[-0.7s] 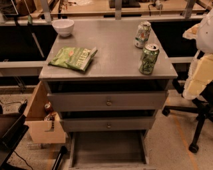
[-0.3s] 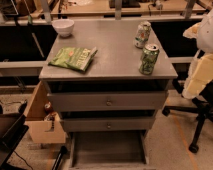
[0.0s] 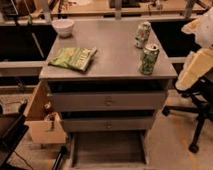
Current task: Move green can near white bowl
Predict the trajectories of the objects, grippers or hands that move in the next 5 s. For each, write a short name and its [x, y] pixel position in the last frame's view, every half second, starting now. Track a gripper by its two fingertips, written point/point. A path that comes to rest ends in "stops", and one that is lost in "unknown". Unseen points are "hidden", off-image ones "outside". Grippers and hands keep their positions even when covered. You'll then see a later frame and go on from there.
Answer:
green soda can: [149, 59] [149, 59] [149, 59] [149, 59] [149, 59] [149, 59] [149, 59] [148, 59] [146, 60] [141, 54] [130, 36]
white robot gripper with yellow fingers: [180, 87]/[182, 30] [172, 70]/[188, 25] [165, 58]/[186, 22] [159, 55]/[181, 24] [155, 63]/[175, 35] [150, 64]/[166, 40] [144, 65]/[156, 46] [140, 64]/[147, 51] [139, 63]/[144, 53] [134, 57]/[139, 47] [123, 39]/[128, 30]

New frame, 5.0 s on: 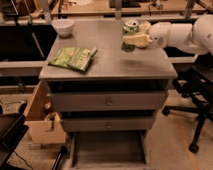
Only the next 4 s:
green soda can: [130, 36] [114, 21] [99, 13] [97, 12] [97, 17] [97, 23] [96, 25] stops
white robot gripper with yellow fingers: [123, 39]/[128, 30] [107, 23]/[112, 16] [92, 13]/[98, 8] [91, 13]/[96, 8] [91, 18]/[97, 13] [91, 24]/[97, 19] [90, 26]/[96, 21] stops

